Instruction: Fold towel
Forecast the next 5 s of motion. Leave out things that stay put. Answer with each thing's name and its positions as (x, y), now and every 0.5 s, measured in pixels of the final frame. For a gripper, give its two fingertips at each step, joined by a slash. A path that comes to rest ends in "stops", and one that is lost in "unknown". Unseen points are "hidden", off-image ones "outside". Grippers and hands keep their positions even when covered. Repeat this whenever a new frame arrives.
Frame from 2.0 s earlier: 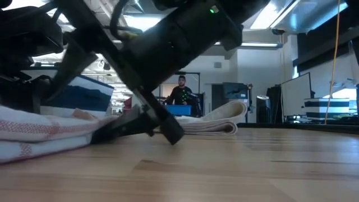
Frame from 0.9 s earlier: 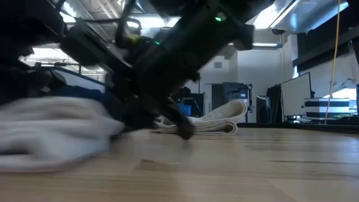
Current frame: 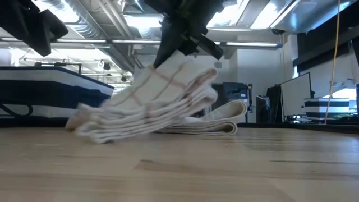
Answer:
white towel with red plaid: (154, 104) (181, 91) (197, 95) (200, 102) (204, 109) stops
pink towel: (100, 123) (100, 123) (100, 123) (100, 123) (100, 123) (100, 123) (101, 124) (95, 126) (51, 133) (54, 134) (57, 135)
robot's left gripper: (47, 54)/(25, 39) (31, 49)/(0, 31) (35, 48)/(6, 32) (35, 49)/(6, 32) (39, 48)/(12, 32) (56, 50)/(36, 38) (107, 92)/(109, 93) (106, 137)/(107, 140) outside outside outside
robot's right gripper: (156, 68)/(157, 68) (181, 57)/(181, 57) (207, 68)/(209, 68) (186, 64)/(187, 65) (213, 99)/(214, 99) (224, 93)/(235, 92) (220, 87)/(227, 81) (228, 80)/(234, 73) (212, 75)/(224, 81) (135, 49)/(159, 80) (107, 105)/(133, 128)

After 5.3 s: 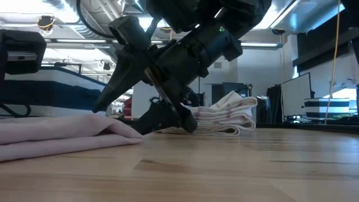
white towel with red plaid: (205, 111) (205, 111) (205, 111) (205, 111) (205, 111) (205, 112) (205, 113) (205, 113) (200, 114) stops
pink towel: (59, 135) (56, 134) (73, 122) (161, 105) (212, 92) (207, 90) (207, 97) (208, 100) (203, 104) stops
robot's left gripper: outside (1, 149)/outside outside (5, 55)/outside (12, 56)/outside (12, 56)/outside (12, 55)/outside (19, 56)/outside (38, 60)/outside (83, 53)/(58, 50) (121, 38)/(119, 36)
robot's right gripper: (95, 113)/(124, 141) (83, 130)/(103, 150) (115, 106)/(118, 109) (204, 73)/(204, 73) (210, 59)/(209, 59) (208, 70)/(208, 70) (209, 93)/(209, 93) (210, 77)/(212, 77) (184, 115)/(187, 114) (181, 68)/(184, 72) (217, 35)/(215, 42)

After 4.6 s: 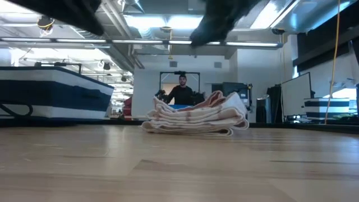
robot's left gripper: (98, 37)/(79, 31) (122, 46)/(122, 45) (110, 56)/(110, 56) (101, 55)/(101, 55) (96, 36)/(96, 36) (93, 47)/(93, 47) (92, 48)/(92, 48) stops
robot's right gripper: (187, 48)/(189, 53) (223, 39)/(222, 45) (246, 55)/(246, 56) (268, 52)/(268, 53) (279, 58)/(279, 59) stops

